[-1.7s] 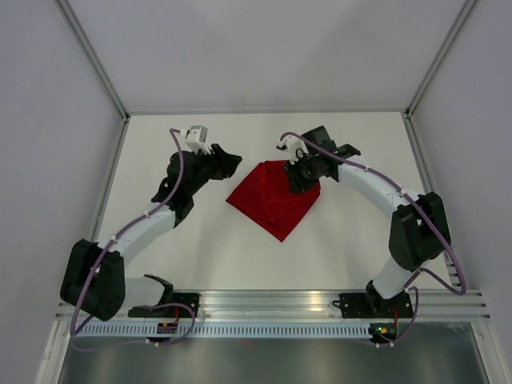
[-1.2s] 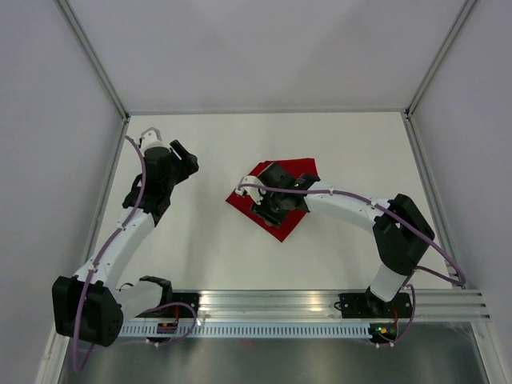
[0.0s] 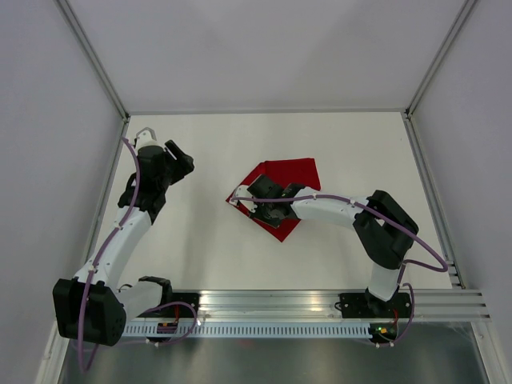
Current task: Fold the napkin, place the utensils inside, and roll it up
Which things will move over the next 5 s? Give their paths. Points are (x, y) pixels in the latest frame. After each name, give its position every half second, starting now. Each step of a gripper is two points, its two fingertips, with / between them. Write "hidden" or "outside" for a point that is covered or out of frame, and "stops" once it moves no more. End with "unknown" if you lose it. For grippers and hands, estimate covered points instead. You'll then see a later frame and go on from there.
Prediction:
robot's left gripper: (176, 167)/(191, 158) (176, 167)/(191, 158) (177, 166)/(191, 157) (176, 166)/(190, 157) (174, 165)/(189, 156) (171, 161)/(190, 149) stops
robot's right gripper: (270, 220)/(270, 219) (271, 213)/(271, 213) (271, 219)/(271, 219) (277, 229)/(277, 229) (276, 233)/(278, 226) (258, 223)/(262, 212) (255, 227)/(260, 216) (258, 228)/(263, 216) (260, 227)/(264, 218) (262, 225)/(266, 218) (260, 223)/(262, 220)

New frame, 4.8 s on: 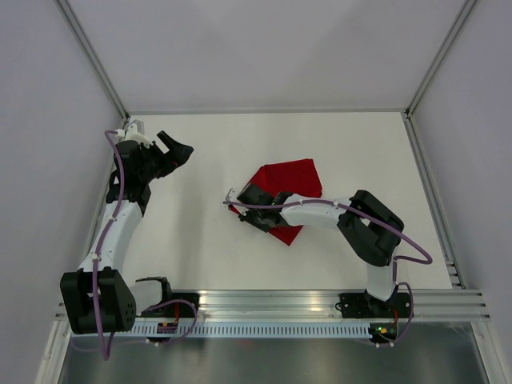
red cloth napkin: (281, 198) (275, 198) (267, 197) (267, 199) (283, 215) (291, 218) (294, 219) (296, 220) (299, 221) (295, 219) (295, 214)
robot's left gripper: (174, 159)/(191, 148) (170, 155)/(186, 146) (169, 153)/(185, 149) (204, 166)/(224, 178) (245, 189)/(260, 210) (272, 216)/(278, 238) (276, 228)/(277, 251) (279, 233)/(277, 252) (282, 239)/(281, 246) (282, 244)/(282, 244) (287, 242)/(287, 242)
robot's right gripper: (260, 224)/(263, 219) (259, 221)/(259, 220) (260, 222)/(260, 221) (265, 228)/(265, 227) (276, 241)/(277, 241) (283, 245)/(283, 244) (285, 246)/(285, 246) (286, 247)/(286, 247) (287, 247)/(288, 247) (287, 241)/(289, 237) (305, 205)/(309, 200)

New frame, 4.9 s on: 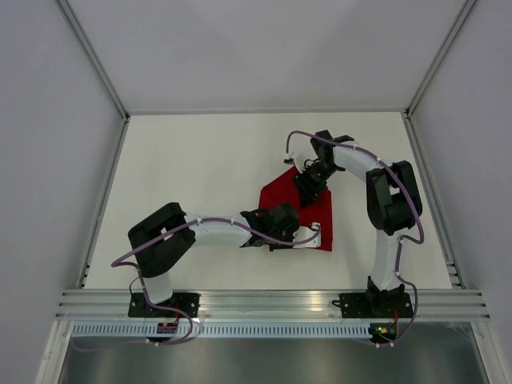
red cloth napkin: (296, 214) (290, 211) (284, 211) (282, 211) (281, 212) (281, 212) (281, 210) (281, 209) (282, 208) (283, 207) (285, 206)
robot's left gripper: (287, 242)/(287, 242) (283, 242)/(283, 242) (280, 243)/(280, 243) (280, 243)/(280, 243) (280, 243)/(280, 243) (280, 243)/(280, 243) (279, 242)/(279, 242) (276, 239)/(277, 240) (268, 229)/(270, 229) (248, 199)/(251, 200) (264, 197)/(275, 211)
robot's right gripper: (301, 207)/(306, 201) (328, 190)/(331, 187) (329, 198)/(332, 191) (302, 237)/(302, 225) (291, 243)/(290, 231) (288, 244)/(287, 230) (286, 240)/(286, 237) (285, 239)/(285, 237) stops

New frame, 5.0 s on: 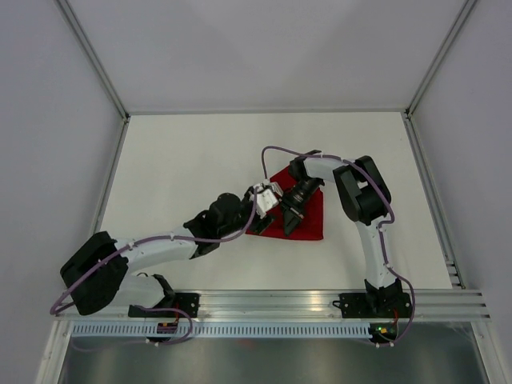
robot's left gripper: (266, 199)/(276, 215) (280, 228)/(282, 243) (281, 229)/(281, 240) (284, 233)/(284, 234) (288, 234)/(288, 234) (287, 235)/(287, 235) (283, 237)/(283, 237) (281, 238)/(281, 238) (281, 241)/(281, 241) stops
robot's right gripper: (285, 235)/(286, 235) (286, 235)/(286, 235) (286, 235)/(286, 235) (287, 234)/(287, 234) (291, 232)/(292, 230) (291, 220)/(293, 217) (306, 185)/(309, 180) (324, 192)/(327, 185) (308, 236)/(308, 223) (295, 254)/(293, 238) (286, 248)/(284, 234)

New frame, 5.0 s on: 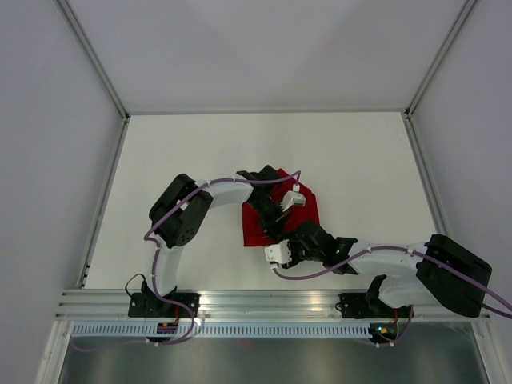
red cloth napkin: (281, 211) (278, 211) (270, 213) (272, 210) (270, 210) (270, 206) (273, 205) (275, 206) (276, 207) stops
robot's left gripper: (281, 243)/(281, 243) (279, 243)/(279, 243) (278, 241)/(278, 241) (276, 236)/(278, 240) (260, 213)/(264, 215) (234, 178)/(240, 180) (259, 201)/(266, 210) (273, 230)/(275, 242) (278, 228)/(279, 239) (277, 229)/(278, 234) (281, 232)/(281, 232)
robot's right gripper: (286, 248)/(284, 234) (284, 242)/(282, 229) (283, 237)/(282, 230) (283, 236)/(282, 233) (282, 236)/(282, 234) (278, 228)/(278, 226) (279, 229)/(279, 228) (281, 233)/(281, 232) stops

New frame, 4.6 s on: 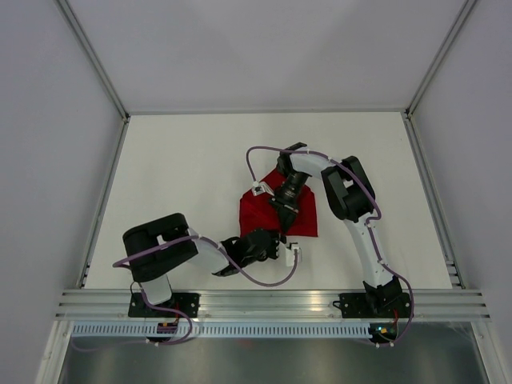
red cloth napkin: (278, 207) (280, 206) (281, 213) (279, 215) (279, 217) (279, 218) (279, 218) (279, 216) (279, 213) stops
robot's left gripper: (278, 231)/(279, 233) (282, 232)/(282, 232) (282, 238)/(282, 238) (282, 240)/(282, 240) (281, 244)/(281, 244) (281, 244)/(281, 244) (281, 244)/(281, 244) (281, 244)/(281, 244) (278, 236)/(279, 237) (267, 223)/(271, 224) (226, 192)/(234, 192)
robot's right gripper: (283, 233)/(282, 232) (283, 232)/(284, 227) (292, 173)/(300, 167) (325, 174)/(335, 162) (303, 239)/(303, 221) (292, 253)/(290, 236) (283, 246)/(282, 237) (283, 244)/(283, 241) (283, 238)/(282, 235) stops

